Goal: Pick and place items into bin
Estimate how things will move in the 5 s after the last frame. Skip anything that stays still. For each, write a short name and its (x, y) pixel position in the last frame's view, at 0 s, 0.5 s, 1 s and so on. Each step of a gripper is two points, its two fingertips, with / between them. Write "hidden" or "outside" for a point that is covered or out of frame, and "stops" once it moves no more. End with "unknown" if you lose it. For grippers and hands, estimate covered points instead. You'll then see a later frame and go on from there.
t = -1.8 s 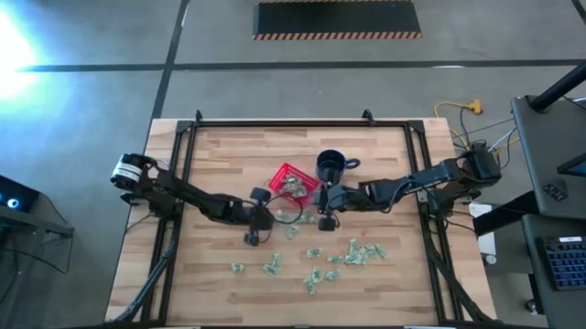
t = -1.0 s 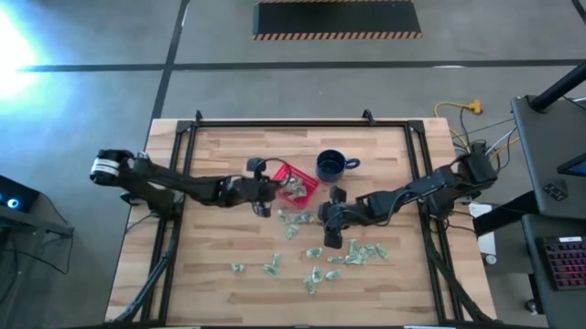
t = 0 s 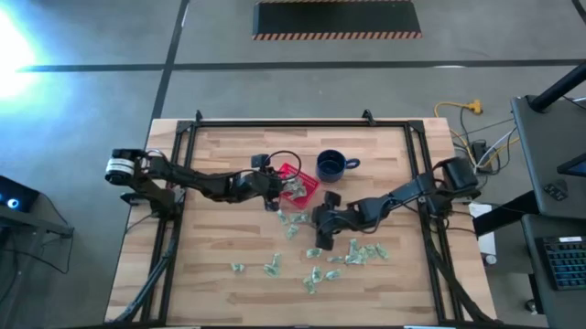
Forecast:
green wrapped candy: (311, 218) (311, 216) (310, 215) (309, 203) (304, 186) (299, 185) stops
green wrapped candy: (283, 218) (283, 218) (283, 218) (283, 218) (283, 218) (283, 218) (283, 218) (284, 218) (284, 216) (283, 210) (285, 201)
robot's left gripper: (284, 172)/(286, 181) (282, 173)/(284, 182) (274, 180)/(275, 189) (264, 198)/(264, 208) (265, 210)/(264, 220) (277, 221)/(275, 230) (282, 217)/(281, 225) (285, 213)/(285, 221) (285, 213)/(285, 221) (282, 221)/(282, 222) (280, 197)/(280, 197)
robot's right gripper: (312, 225)/(313, 216) (312, 222)/(313, 216) (315, 218)/(315, 218) (314, 206)/(314, 206) (309, 188)/(309, 188) (304, 187)/(305, 183) (302, 197)/(304, 190) (305, 211)/(305, 204) (309, 217)/(310, 210) stops

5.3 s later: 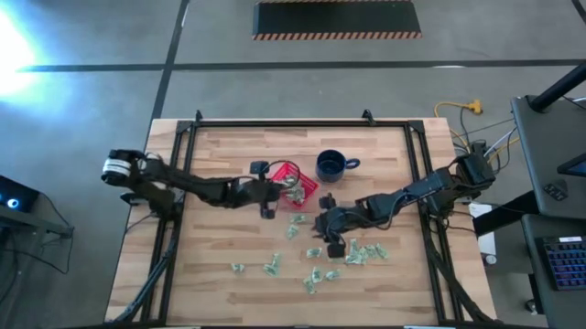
green wrapped candy: (314, 252) (314, 252) (314, 252) (314, 252) (314, 252) (313, 249) (307, 218) (301, 186) (298, 189) stops
robot's left gripper: (283, 184)/(283, 184) (286, 178)/(287, 181) (285, 181)/(286, 190) (273, 189)/(275, 198) (271, 193)/(272, 202) (269, 202)/(269, 211) (260, 216)/(260, 225) (256, 235)/(254, 244) (253, 243)/(250, 252) (242, 260)/(239, 269) (245, 264)/(242, 273)
robot's right gripper: (313, 236)/(312, 231) (315, 246)/(314, 241) (316, 252)/(315, 245) (318, 253)/(317, 248) (317, 251)/(317, 245) (317, 247)/(317, 247) (311, 215)/(311, 215) (305, 184)/(305, 183) (304, 182)/(304, 181) (301, 197)/(302, 190) (301, 207)/(302, 199)

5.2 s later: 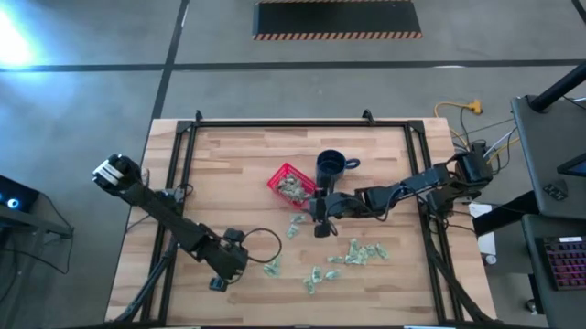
green wrapped candy: hidden hidden hidden (285, 194) (291, 187) stops
green wrapped candy: (335, 260) (335, 260) (335, 260) (335, 260) (335, 260) (335, 260) (335, 260) (335, 259) (334, 259) (334, 259) (325, 238)
robot's left gripper: (243, 266)/(241, 274) (243, 267)/(241, 273) (248, 264)/(247, 265) (276, 206)/(276, 206) (290, 180)/(290, 180) (294, 178)/(294, 181) (291, 178)/(291, 187) (286, 187)/(285, 196) (286, 191)/(285, 200) (282, 194)/(281, 204) (271, 200)/(271, 209)
robot's right gripper: (301, 208)/(302, 200) (301, 207)/(302, 201) (302, 207)/(302, 201) (306, 218)/(306, 212) (316, 229)/(316, 224) (317, 230)/(317, 225) (327, 251)/(327, 245) (333, 262)/(332, 257) (331, 263)/(331, 255) (332, 261)/(332, 256) (326, 244)/(326, 244)

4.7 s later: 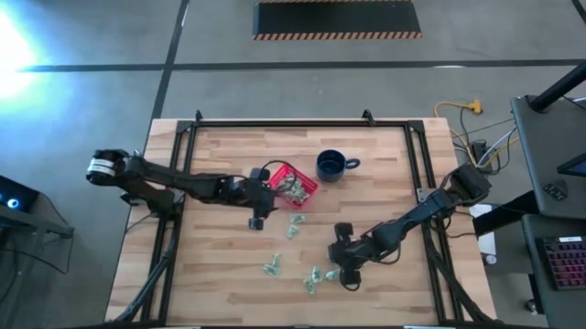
green wrapped candy: (333, 259) (320, 225) (303, 199) (299, 182) (297, 185) stops
green wrapped candy: (276, 260) (276, 260) (276, 260) (276, 260) (276, 260) (276, 260) (276, 260) (278, 251) (285, 205) (291, 186) (293, 185)
robot's left gripper: (279, 196)/(278, 206) (268, 205)/(267, 215) (262, 231)/(260, 240) (259, 239)/(256, 249) (266, 243)/(263, 253) (278, 255)/(274, 264) (281, 254)/(277, 262) (280, 255)/(280, 255) (284, 205)/(284, 206) (286, 172)/(286, 173) (287, 171)/(288, 179)
robot's right gripper: (332, 257)/(332, 256) (319, 224)/(319, 224) (299, 194)/(300, 194) (299, 179)/(299, 179) (297, 188)/(298, 182) (304, 214)/(303, 209) (309, 225)/(308, 221) (310, 227)/(310, 223) (315, 232)/(314, 228) (324, 242)/(324, 239) (335, 253)/(334, 247)

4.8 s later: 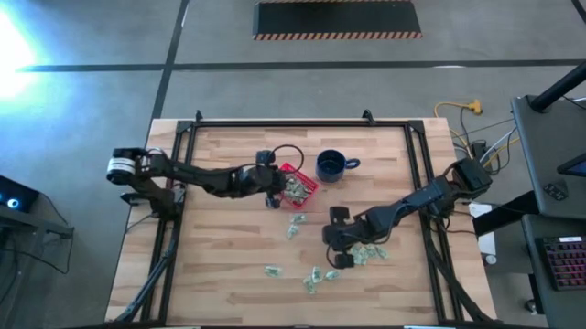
green wrapped candy: (353, 260) hidden hidden hidden hidden hidden (311, 213) (302, 187) stops
green wrapped candy: (273, 271) (273, 271) (273, 271) (273, 271) (273, 271) (273, 271) (273, 271) (273, 271) (273, 271) (275, 258) (278, 245)
robot's left gripper: (288, 171)/(288, 177) (288, 172)/(289, 181) (286, 173)/(287, 182) (288, 181)/(289, 190) (283, 187)/(284, 197) (272, 200)/(272, 210) (264, 236)/(261, 246) (263, 253)/(260, 263) (267, 257)/(264, 266) (272, 264)/(268, 273) (272, 266)/(271, 269)
robot's right gripper: (328, 244)/(328, 239) (346, 259)/(346, 253) (351, 262)/(351, 256) (351, 261)/(351, 255) (352, 259)/(352, 255) (340, 249)/(340, 249) (315, 212)/(315, 212) (305, 187)/(305, 187) (304, 184)/(304, 180) (303, 197)/(303, 190) (314, 219)/(313, 212)

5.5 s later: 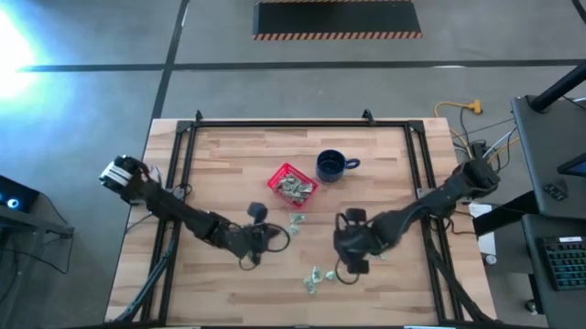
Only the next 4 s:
green wrapped candy: (280, 232) (285, 188) (289, 184) stops
green wrapped candy: hidden hidden hidden hidden hidden (336, 238) (315, 200) (303, 182) (301, 177)
robot's left gripper: (281, 230)/(281, 230) (282, 180)/(282, 180) (282, 177)/(283, 185) (282, 179)/(283, 190) (278, 181)/(280, 192) (266, 194)/(268, 205) (259, 232)/(256, 243) (266, 244)/(263, 255) (269, 244)/(266, 255)
robot's right gripper: (345, 245)/(345, 240) (349, 254)/(350, 249) (349, 249)/(350, 242) (350, 252)/(352, 242) (352, 248)/(352, 245) (338, 242)/(338, 242) (316, 201)/(316, 201) (302, 178)/(302, 178) (301, 177)/(301, 175)

